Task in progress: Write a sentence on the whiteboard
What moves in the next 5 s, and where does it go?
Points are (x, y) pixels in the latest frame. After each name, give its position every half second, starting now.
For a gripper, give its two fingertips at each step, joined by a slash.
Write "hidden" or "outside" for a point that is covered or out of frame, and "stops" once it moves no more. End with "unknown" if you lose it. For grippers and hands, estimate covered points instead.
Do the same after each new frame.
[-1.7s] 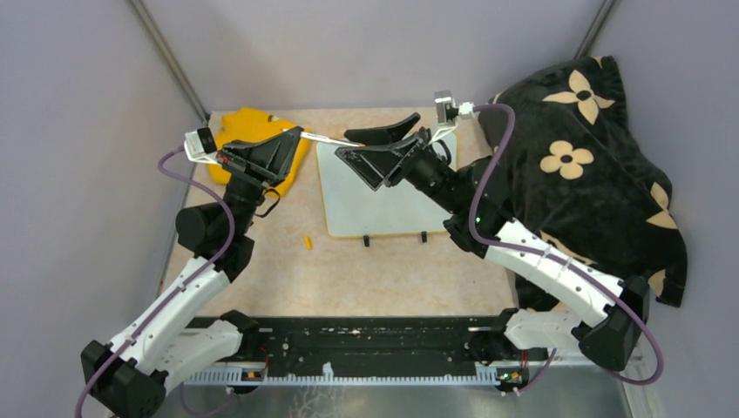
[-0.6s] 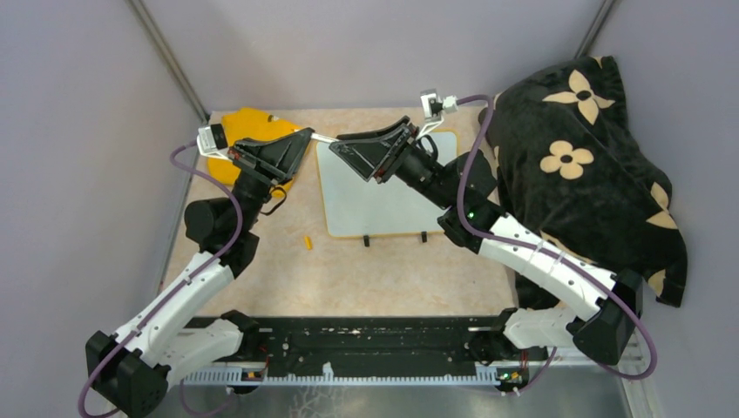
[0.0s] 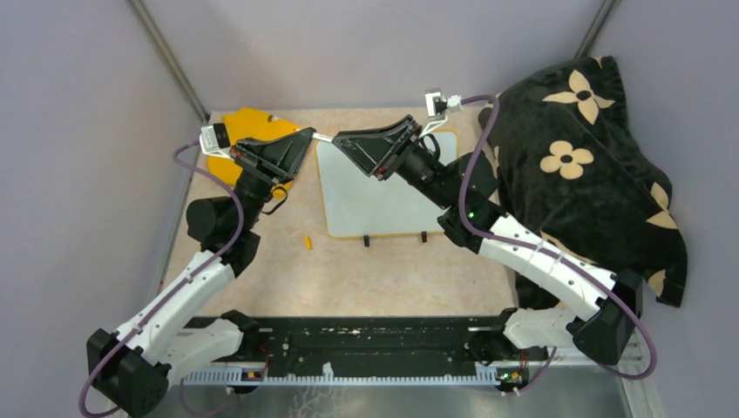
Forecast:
white marker pen: (337, 141) (338, 141) (338, 142) (338, 142) (349, 144) (388, 154) (404, 185) (406, 198) (409, 203) stops
robot's left gripper: (310, 128)/(310, 128) (312, 128)/(312, 128) (312, 128)/(312, 128) (312, 128)/(312, 128) (316, 129)/(307, 131) (289, 159)/(311, 162) (306, 183)/(333, 191) (303, 178)/(329, 182) (302, 191)/(321, 190) (312, 189)/(325, 189) (294, 179)/(313, 166)
robot's right gripper: (334, 137)/(337, 133) (332, 138)/(335, 135) (333, 137)/(335, 136) (333, 138)/(334, 137) (337, 140)/(338, 139) (401, 157)/(404, 156) (410, 188)/(413, 187) (404, 196)/(407, 194) (409, 201)/(411, 200) (409, 210)/(411, 209) (416, 202)/(418, 201)

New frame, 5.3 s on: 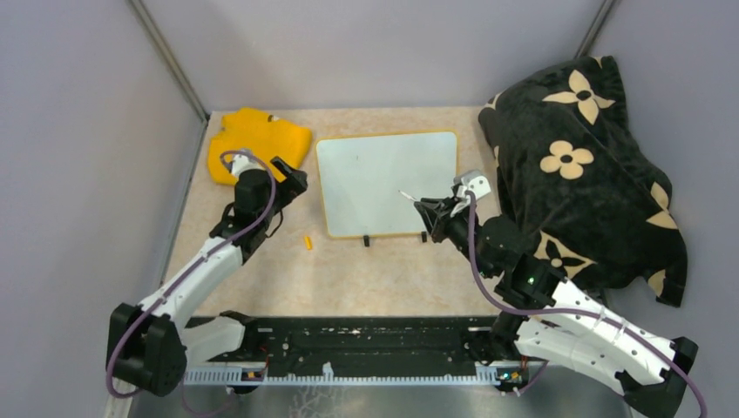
white marker pen: (416, 202) (413, 202) (408, 202) (405, 201) (401, 202) (399, 203) (397, 204) (394, 207) stops
robot's left gripper: (279, 190)/(302, 173) (268, 188)/(294, 179) (282, 183)/(302, 177) (303, 193)/(317, 196) (291, 185)/(309, 186) (306, 197)/(318, 197) (320, 203)/(324, 207) (327, 216)/(329, 218) stops
robot's right gripper: (417, 201)/(420, 199) (413, 201)/(416, 200) (409, 202)/(412, 200) (406, 201)/(409, 199) (402, 201)/(405, 199) (399, 202)/(402, 201) (398, 203)/(401, 201) (395, 205)/(397, 203) stops

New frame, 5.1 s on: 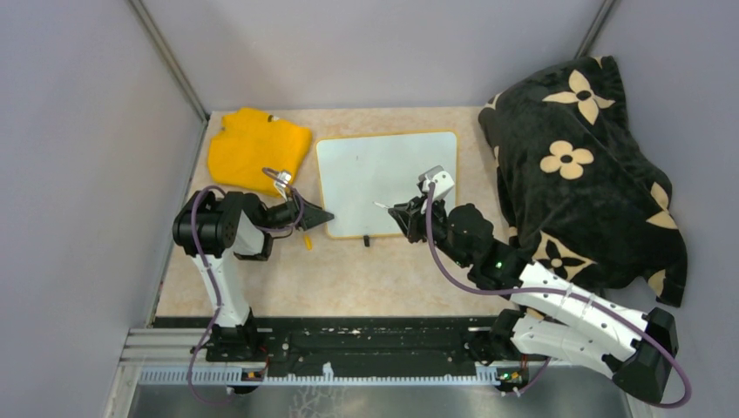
white marker pen: (391, 210) (387, 206) (379, 199) (370, 191) (365, 191) (363, 192) (361, 190) (352, 181) (351, 175) stops
robot's right gripper: (391, 208)/(393, 206) (390, 208)/(392, 207) (383, 210)/(386, 209) (368, 190)/(370, 189) (362, 188)/(365, 187) (360, 189)/(363, 188) (359, 188)/(362, 187) (349, 177)/(352, 175) (345, 172)/(347, 171) (346, 169)/(349, 168) (351, 165)/(354, 164)

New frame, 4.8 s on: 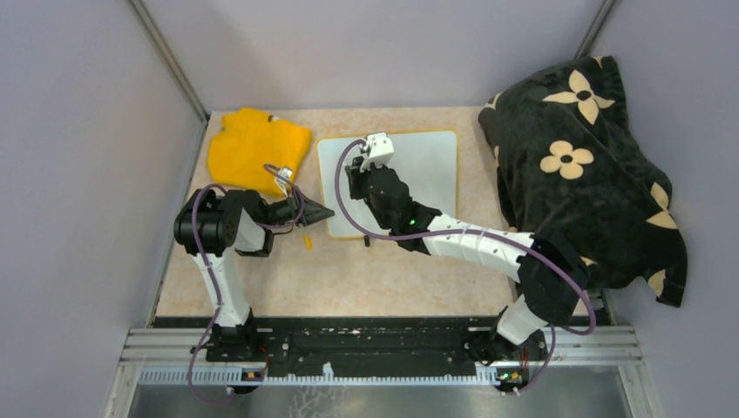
white marker pen: (354, 172) (357, 173) (359, 174) (364, 171) (367, 167) (365, 170) (362, 181) (365, 186) (371, 181) stops
robot's right gripper: (348, 166)/(351, 165) (352, 164)/(355, 164) (355, 173)/(358, 172) (360, 166)/(363, 166) (365, 164)/(368, 163) (362, 168)/(365, 168) (359, 181)/(361, 181) (357, 190)/(359, 189) (372, 172)/(375, 172) (368, 174)/(371, 174) (366, 175)/(369, 175)

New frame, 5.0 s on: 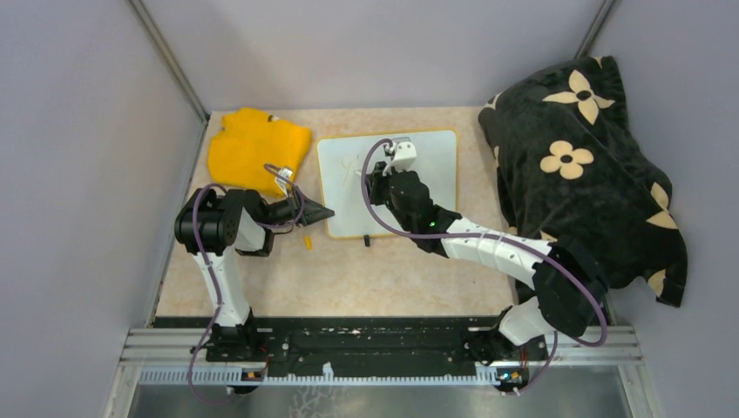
white marker pen: (368, 177) (369, 180) (374, 182) (376, 176) (373, 174) (373, 174) (377, 172) (381, 171) (383, 174) (387, 181) (392, 182)
robot's right gripper: (366, 175)/(369, 175) (367, 178)/(369, 178) (372, 181)/(375, 180) (372, 178)/(375, 177) (369, 171)/(372, 171) (367, 174)/(370, 173) (376, 166)/(379, 165) (378, 169)/(380, 168) (379, 171)/(382, 171) (383, 180)/(385, 180) (390, 180)/(392, 180)

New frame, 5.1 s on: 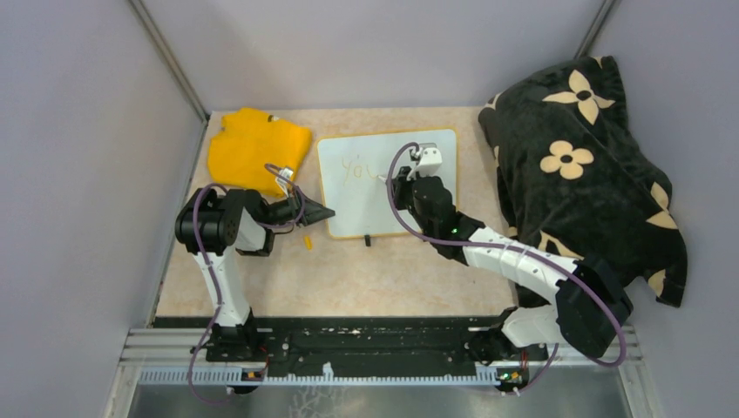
white marker pen: (394, 181) (393, 174) (391, 169) (405, 167) (411, 170) (410, 168) (407, 175) (413, 181) (422, 179) stops
robot's right gripper: (390, 180)/(393, 180) (389, 171)/(392, 171) (387, 166)/(390, 166) (404, 162)/(407, 162) (407, 167)/(409, 167) (405, 166)/(408, 166) (400, 170)/(403, 170) (408, 181)/(411, 181) (419, 175)/(422, 175) (428, 177)/(431, 177) (422, 180)/(425, 180)

